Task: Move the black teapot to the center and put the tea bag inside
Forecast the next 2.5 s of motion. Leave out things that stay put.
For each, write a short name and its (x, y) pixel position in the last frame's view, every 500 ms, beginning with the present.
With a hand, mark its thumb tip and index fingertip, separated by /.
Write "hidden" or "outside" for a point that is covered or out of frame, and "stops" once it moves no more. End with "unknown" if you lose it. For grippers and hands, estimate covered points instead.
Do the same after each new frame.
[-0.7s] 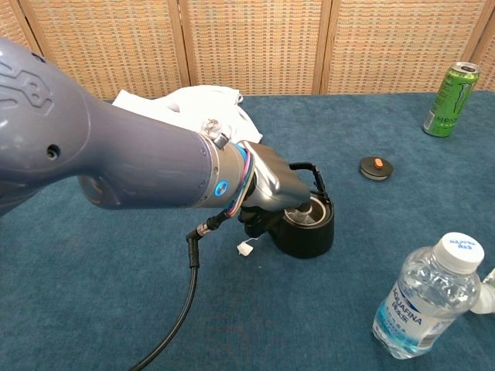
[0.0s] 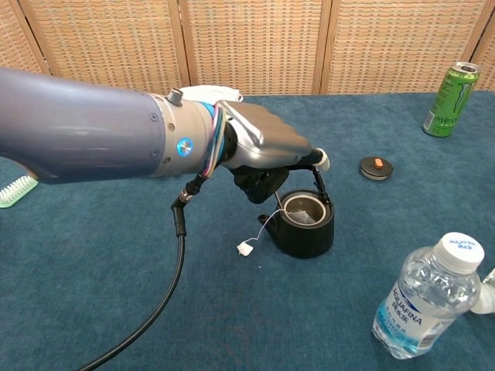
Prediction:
robot hand: (285, 170)/(326, 167) (235, 123)/(285, 96) (121, 113)/(171, 63) (1, 107)/(39, 34) outside outside

